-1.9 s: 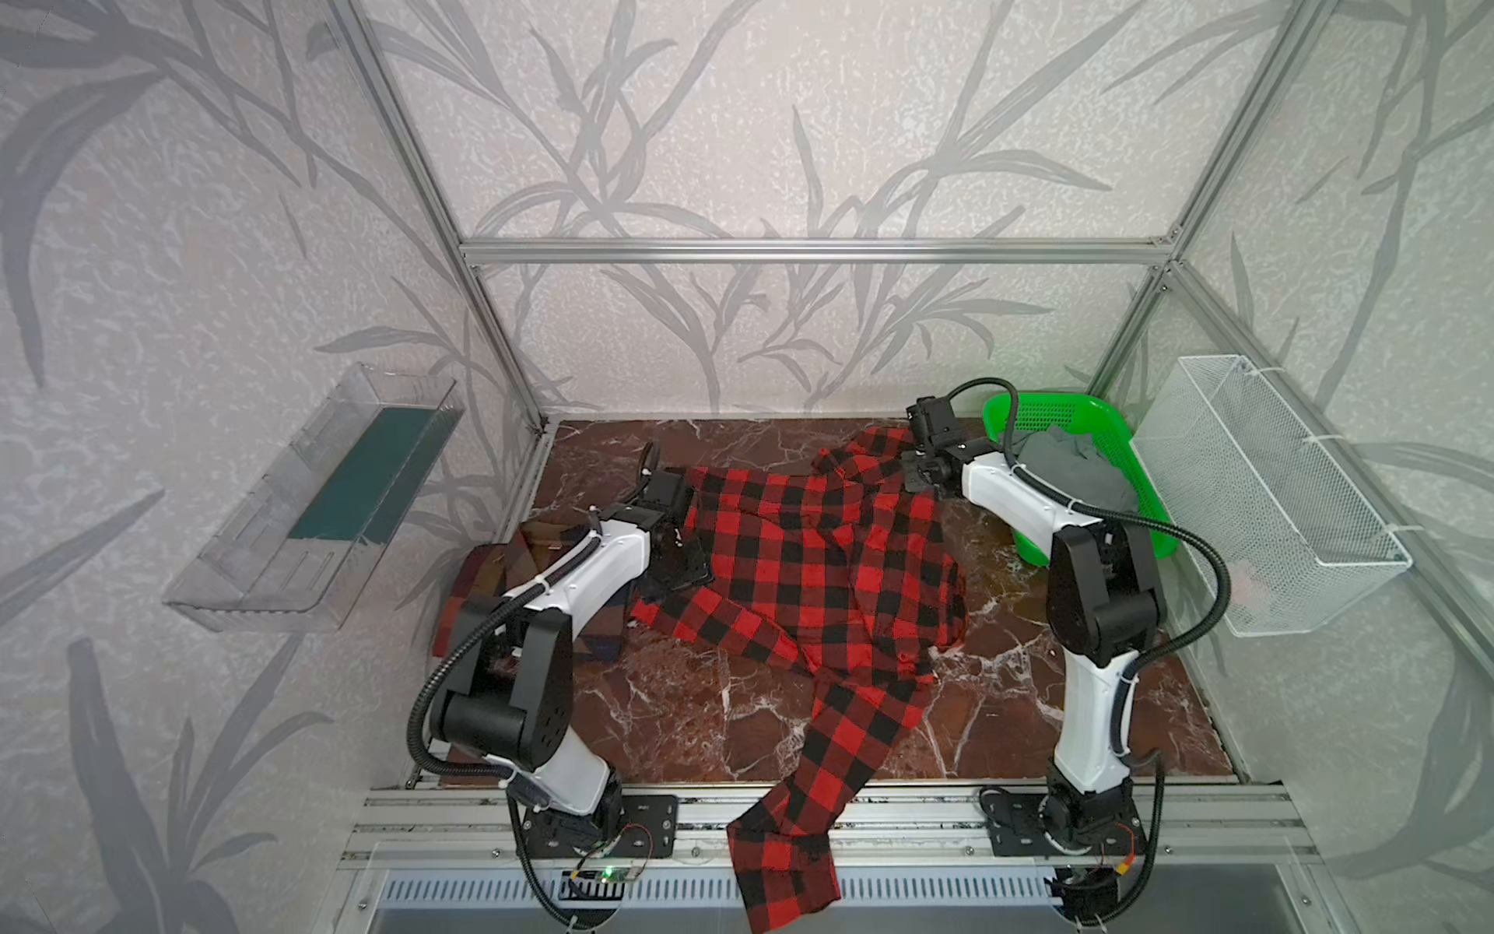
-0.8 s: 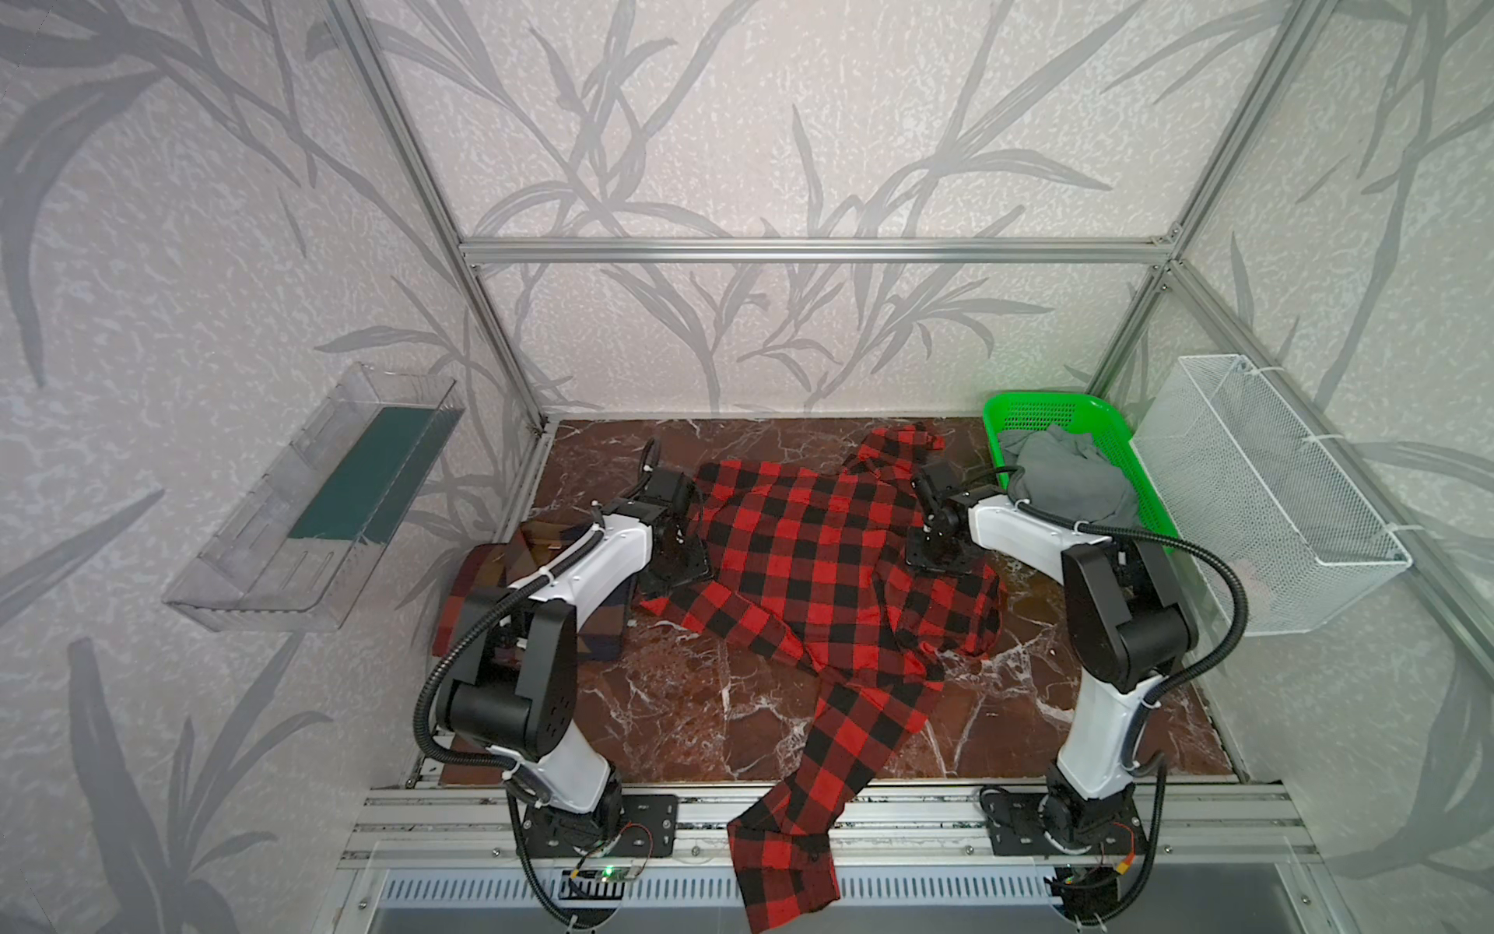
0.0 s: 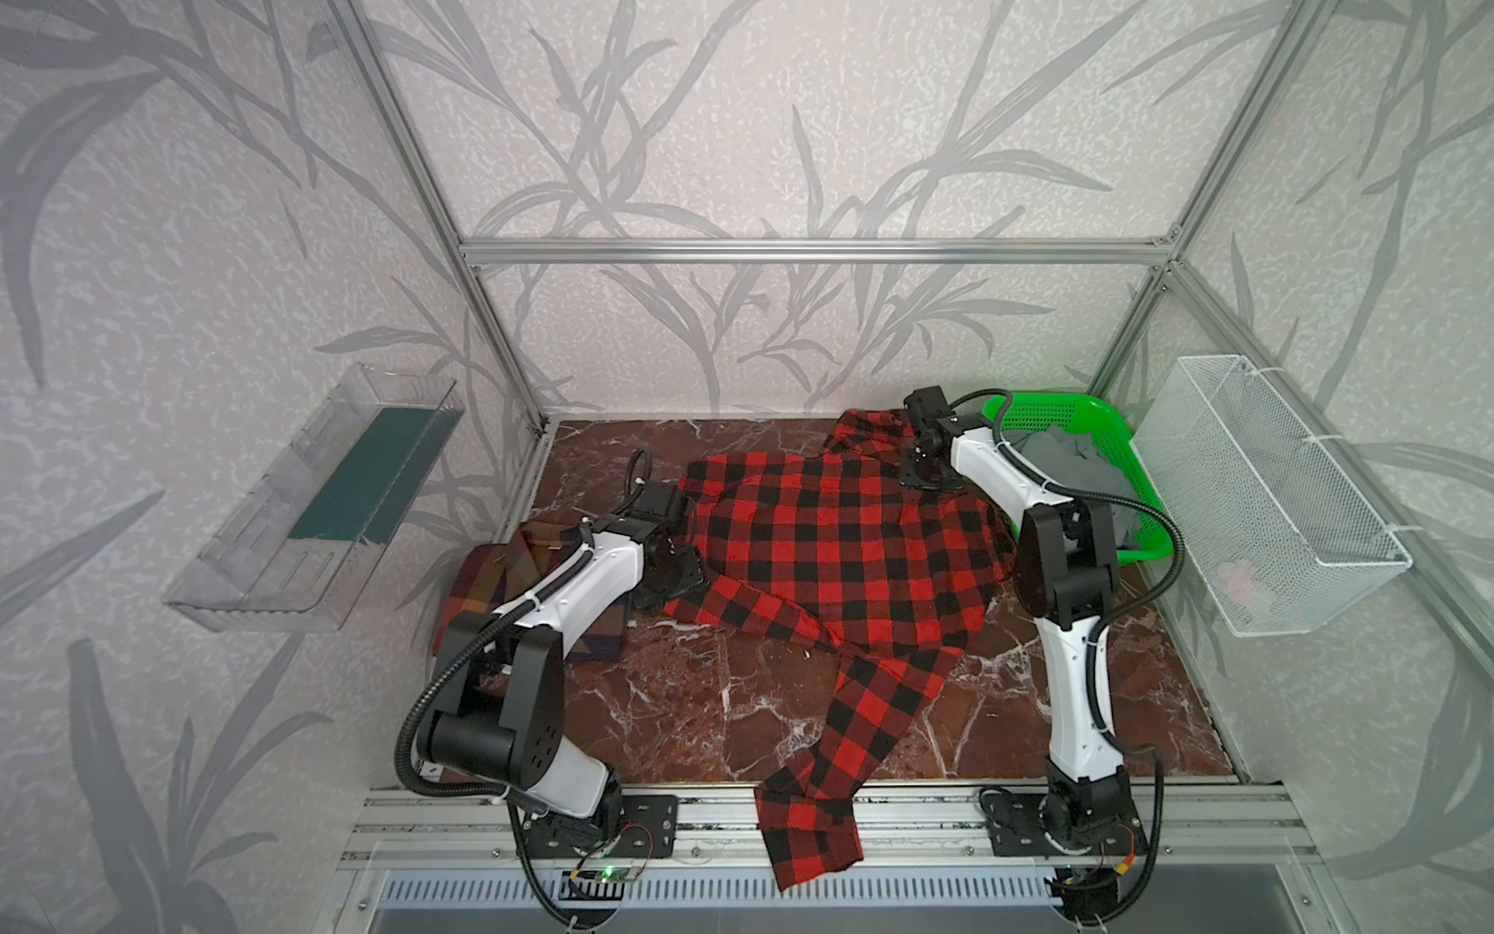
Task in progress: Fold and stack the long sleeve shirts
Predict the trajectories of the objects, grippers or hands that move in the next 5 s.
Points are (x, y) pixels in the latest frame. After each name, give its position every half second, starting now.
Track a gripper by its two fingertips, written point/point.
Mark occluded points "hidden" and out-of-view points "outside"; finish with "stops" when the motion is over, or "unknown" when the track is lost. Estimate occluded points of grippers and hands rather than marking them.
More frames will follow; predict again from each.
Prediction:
left gripper: (663, 600)/(698, 591) (669, 563)/(706, 548) (675, 563)/(712, 549) (677, 567)/(712, 554) (679, 567)/(712, 556) (679, 569)/(711, 557) (667, 593)/(695, 581) (655, 618)/(680, 604) (638, 643)/(660, 631) (625, 663)/(647, 650) (624, 656)/(647, 643)
right gripper: (903, 483)/(931, 490) (838, 590)/(855, 610) (844, 751)/(870, 773) (855, 811)/(886, 834) (836, 819)/(871, 842) (842, 807)/(874, 830) (902, 754)/(925, 776) (963, 702)/(975, 721) (989, 728)/(1000, 746) (993, 786)/(1006, 803) (1004, 725)/(1016, 743)

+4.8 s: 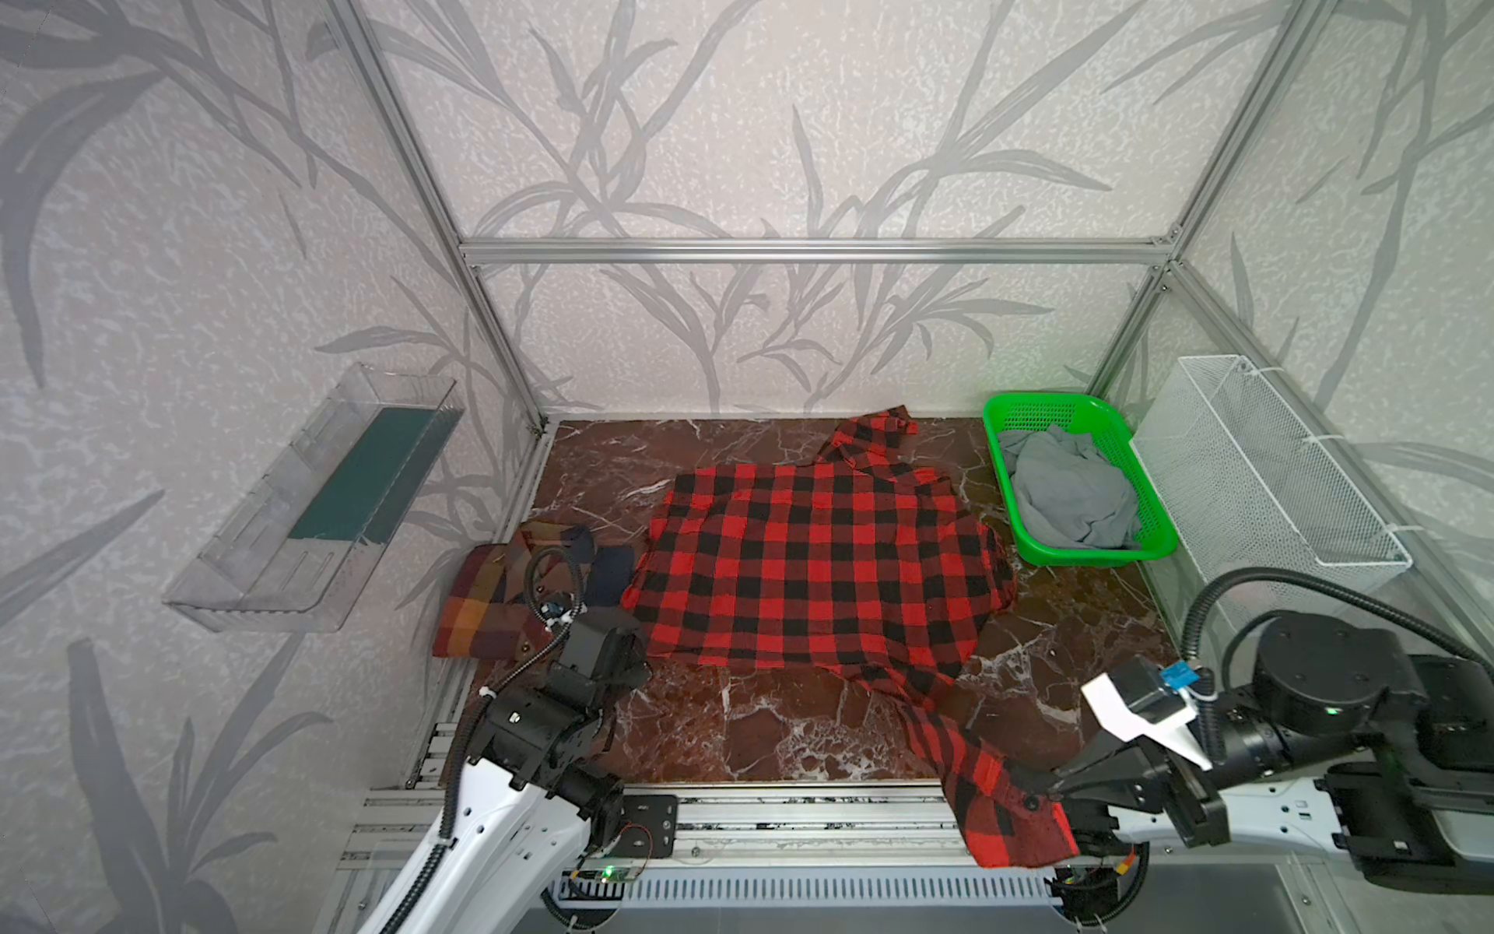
red and black plaid shirt: (838, 581) (839, 569) (840, 556) (838, 550) stops
left gripper: (619, 665)/(642, 654) (630, 645)/(653, 631) (642, 625)/(663, 609) (644, 609)/(666, 594) (645, 599)/(668, 585) (655, 580)/(678, 567) (658, 568)/(681, 557) (653, 560)/(678, 550) (661, 560)/(686, 549) (659, 582)/(688, 568) (671, 605)/(705, 589)
right gripper: (1020, 782)/(1032, 801) (986, 660)/(998, 677) (952, 537)/(964, 554) (938, 440)/(944, 461) (938, 397)/(944, 419) (941, 382)/(947, 404) (930, 389)/(938, 409) (912, 403)/(923, 420) (899, 406)/(913, 420) (901, 424)/(921, 438) (873, 547)/(894, 563)

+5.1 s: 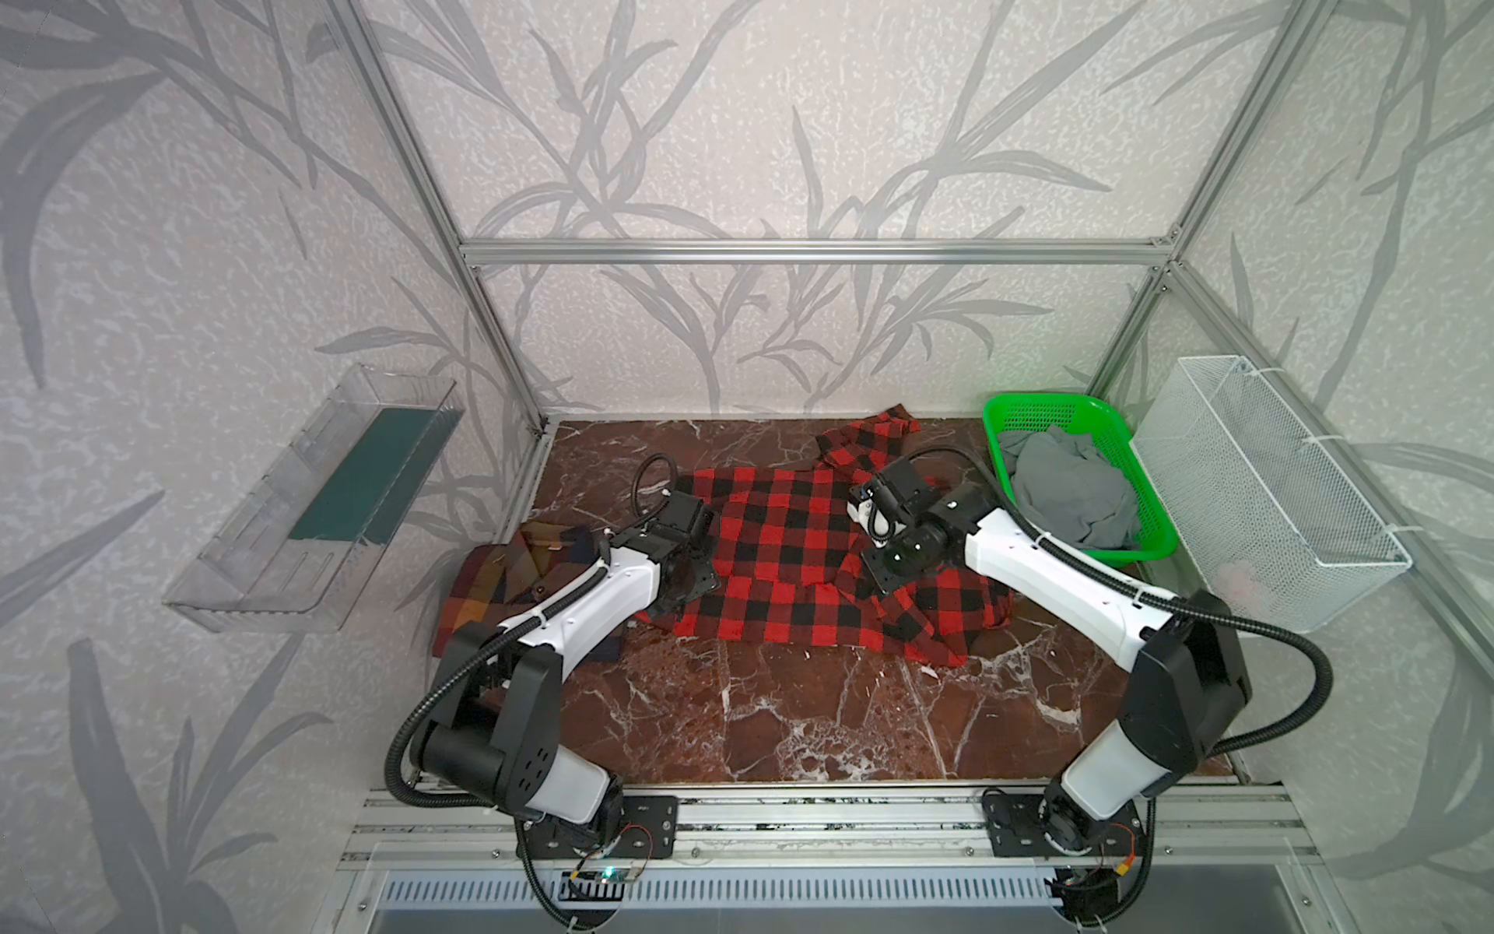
right gripper: (866, 577)/(887, 593) (866, 598)/(894, 612) (857, 571)/(885, 583) (853, 549)/(881, 561) (867, 553)/(896, 562) (882, 556)/(910, 563) (933, 564)/(965, 571) (870, 524)/(897, 533) (839, 501)/(863, 508) (830, 490)/(853, 497) (838, 482)/(861, 488)

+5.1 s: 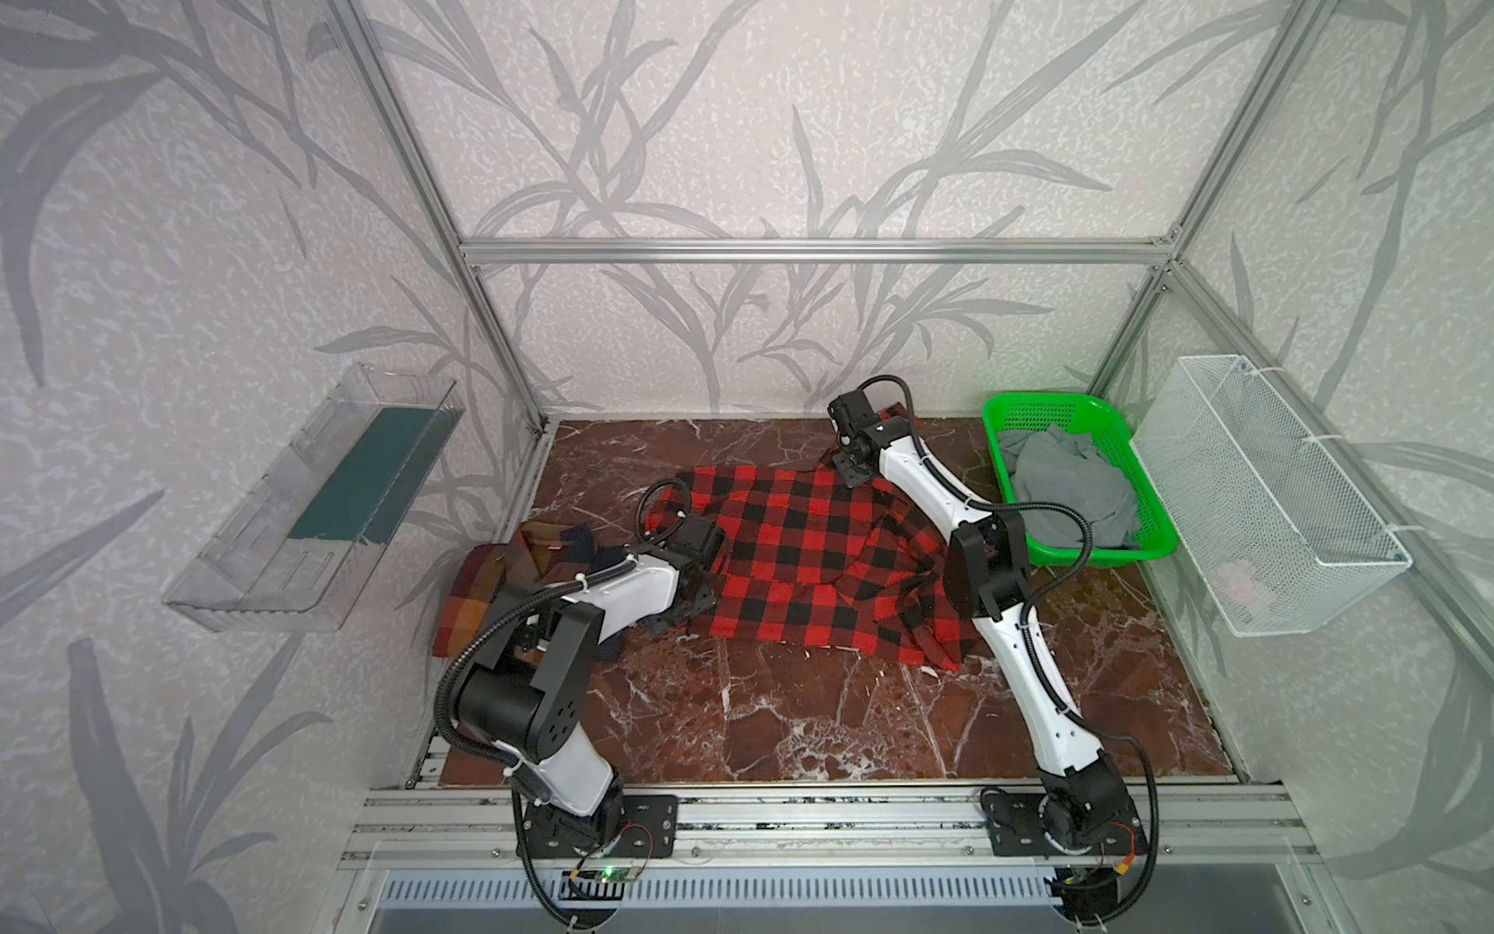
left gripper: (684, 626)/(714, 612) (682, 626)/(713, 612) (681, 626)/(713, 612) (679, 626)/(712, 612) (679, 623)/(711, 609) (677, 616)/(710, 602) (746, 539)/(766, 515) (801, 488)/(813, 460) (800, 480)/(813, 452) (797, 474)/(806, 446) (793, 468)/(800, 440)
right gripper: (840, 481)/(864, 486) (840, 485)/(864, 490) (840, 489)/(864, 494) (840, 493)/(863, 497) (844, 480)/(864, 488) (864, 444)/(873, 460) (858, 446)/(868, 462) (852, 432)/(859, 446) stops

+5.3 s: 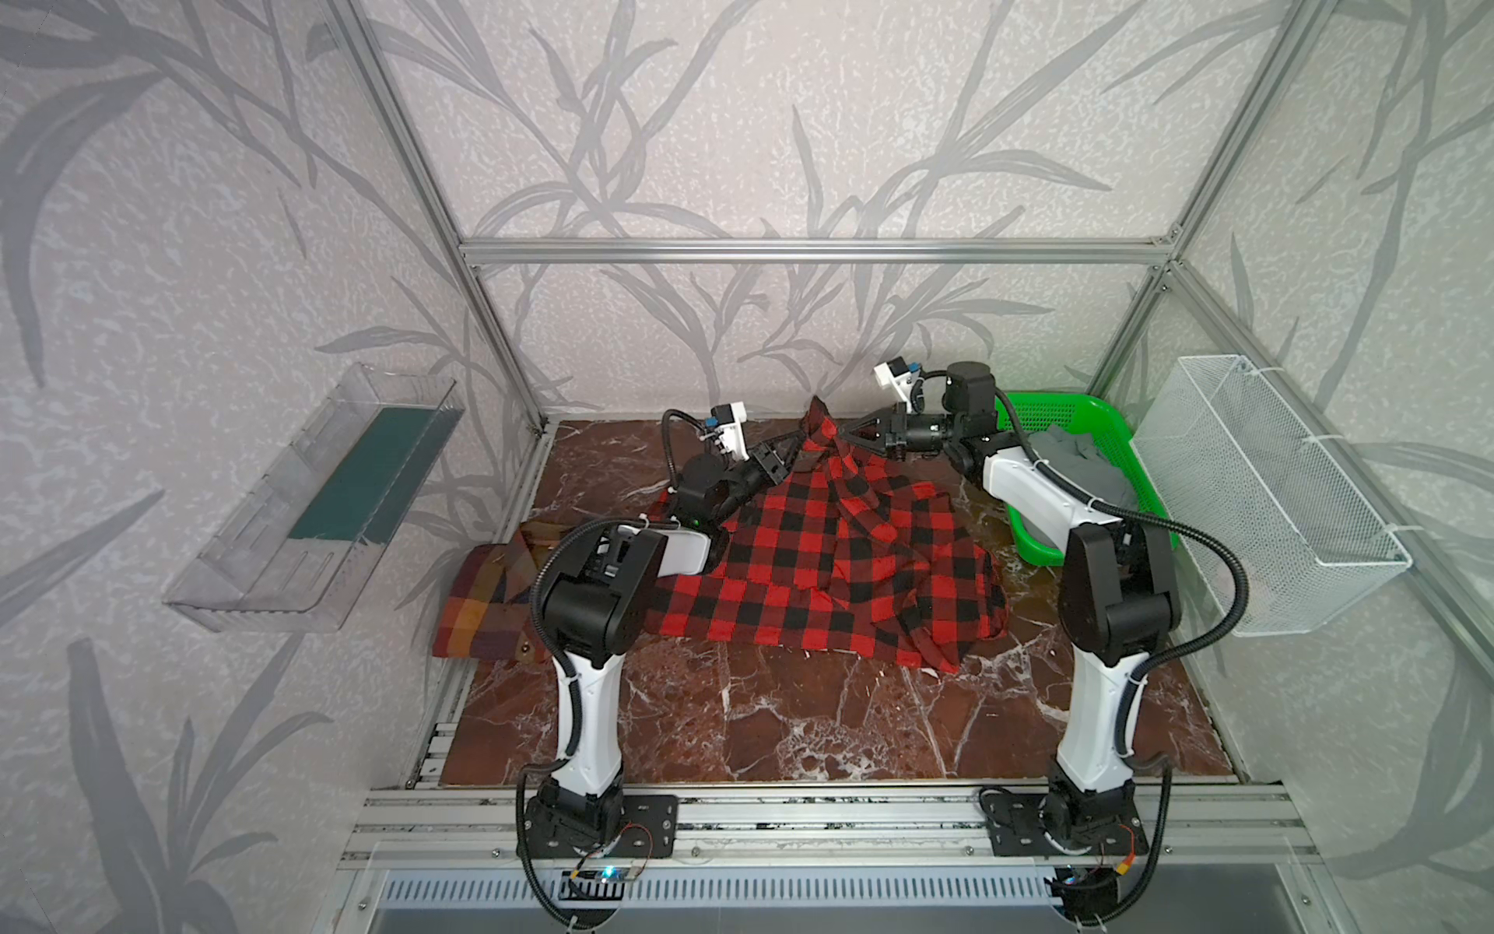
left gripper: (791, 467)/(798, 439) (791, 469)/(797, 441) (791, 469)/(796, 441) (789, 471)/(796, 443) (788, 472)/(796, 444) (807, 462)/(813, 439) (817, 455)/(828, 439) stops
right gripper: (847, 427)/(854, 441) (844, 427)/(851, 441) (841, 426)/(848, 440) (843, 429)/(850, 443) (849, 433)/(856, 447) (851, 439)/(858, 454) (848, 455)/(857, 474) (841, 469)/(851, 490) (830, 475)/(841, 498) (819, 482)/(831, 505) (817, 489)/(829, 511)

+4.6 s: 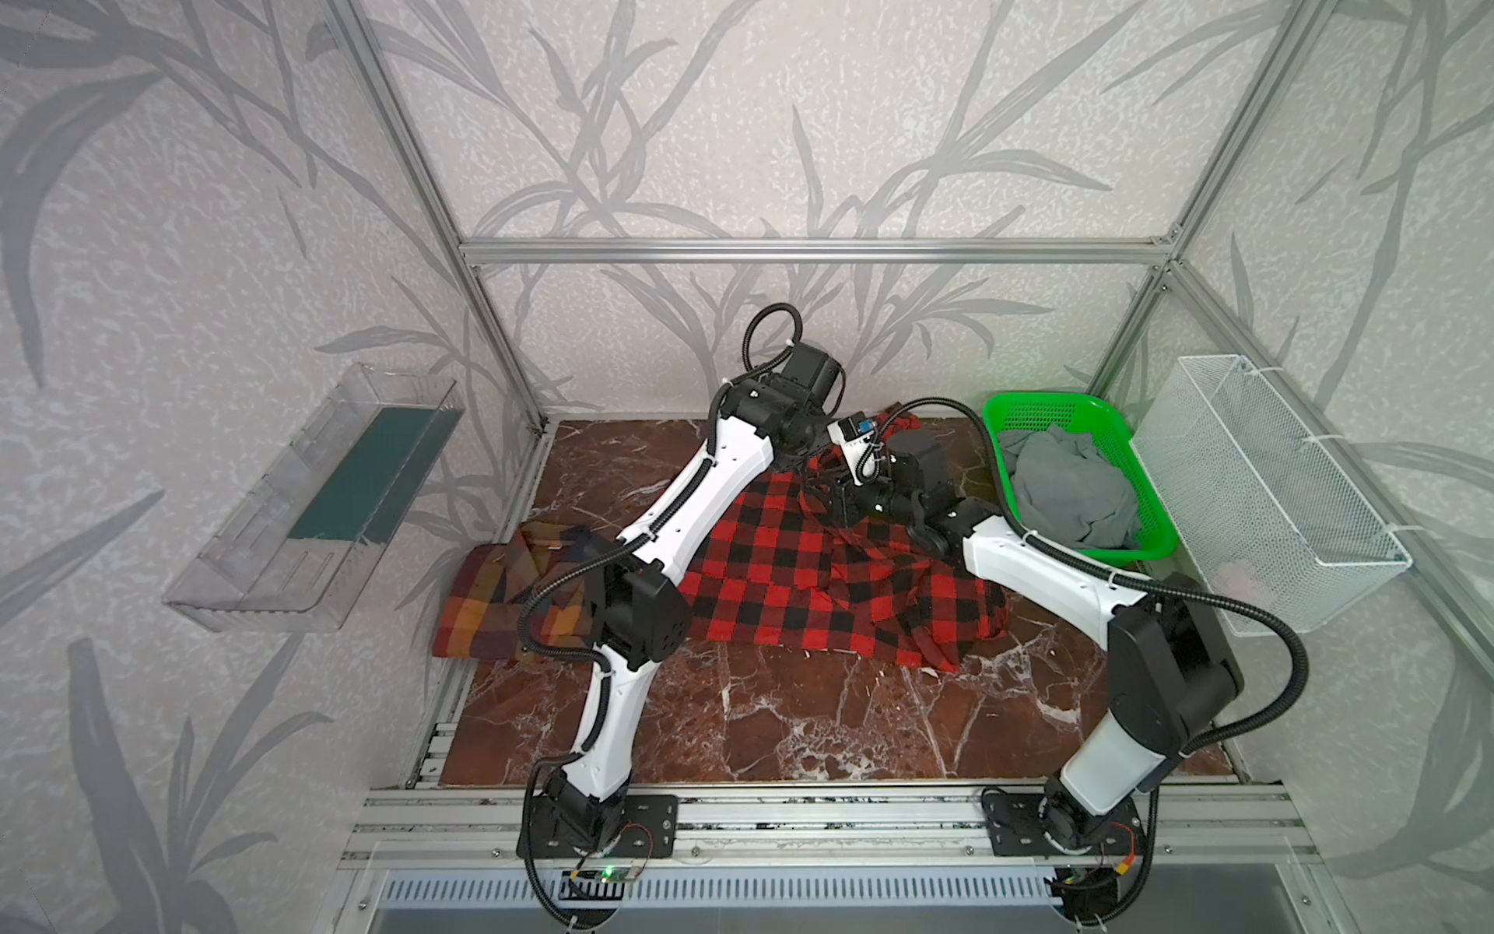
left gripper: (808, 460)/(826, 446) (808, 461)/(826, 447) (808, 462)/(826, 448) (805, 460)/(824, 446) (805, 460)/(824, 446) (805, 459)/(824, 445) (802, 457)/(821, 443) (782, 452)/(804, 437) (763, 447)/(788, 432) (737, 455)/(764, 438) (687, 511)/(711, 492)
right gripper: (817, 483)/(829, 507) (817, 490)/(829, 513) (817, 497)/(829, 518) (815, 483)/(826, 507) (817, 488)/(829, 511) (818, 482)/(831, 505) (828, 468)/(841, 491) (870, 426)/(881, 448) (912, 384)/(921, 406) (933, 365)/(941, 387) (873, 441)/(884, 465)

